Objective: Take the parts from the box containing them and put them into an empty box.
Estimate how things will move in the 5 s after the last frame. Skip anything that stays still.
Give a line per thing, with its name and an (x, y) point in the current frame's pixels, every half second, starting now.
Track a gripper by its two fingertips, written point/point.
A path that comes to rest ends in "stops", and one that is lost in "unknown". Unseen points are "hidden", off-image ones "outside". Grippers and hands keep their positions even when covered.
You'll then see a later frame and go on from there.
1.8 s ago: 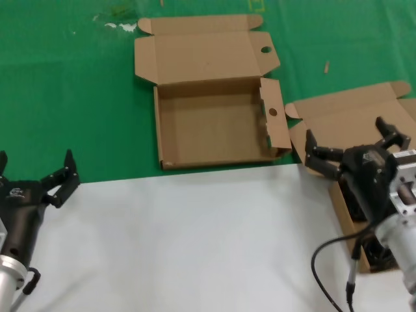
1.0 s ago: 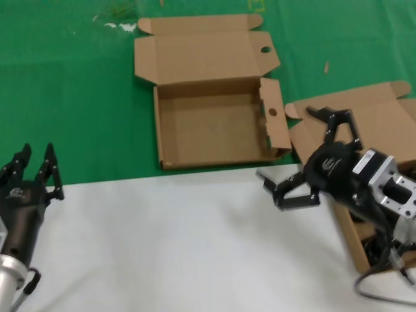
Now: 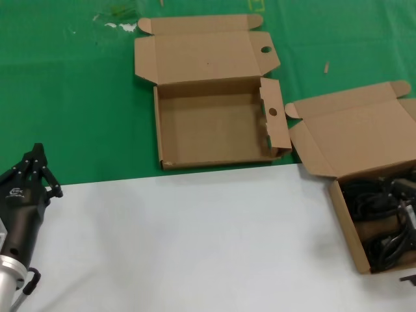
bundled black power cord: (384, 205) (384, 205) (384, 205) (395, 220) (392, 210) (314, 157) (244, 116) (199, 98) (193, 124) (192, 130) (192, 130)
robot's right gripper: (403, 281)/(379, 211) outside/(399, 193) (415, 239)/(403, 194) (413, 234)/(407, 212) (410, 217)/(407, 208) (357, 171)/(355, 163) (248, 113)/(246, 104) (209, 103)/(208, 94) (211, 110)/(210, 90) (219, 141)/(226, 96) (214, 150)/(227, 86)

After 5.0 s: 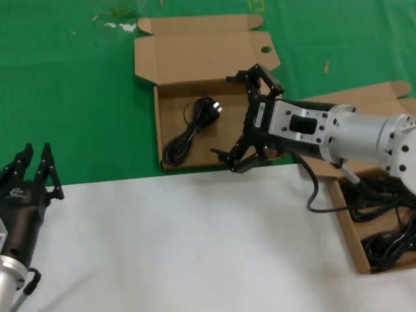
robot's left gripper: (32, 145)/(42, 145) (21, 147)/(52, 147) (4, 152)/(65, 151) outside/(69, 154) stops
robot's right gripper: (214, 150)/(227, 86) (200, 144)/(230, 76) (207, 129)/(253, 70) (234, 119)/(293, 76) (278, 123)/(343, 100) (307, 134)/(373, 122) stops

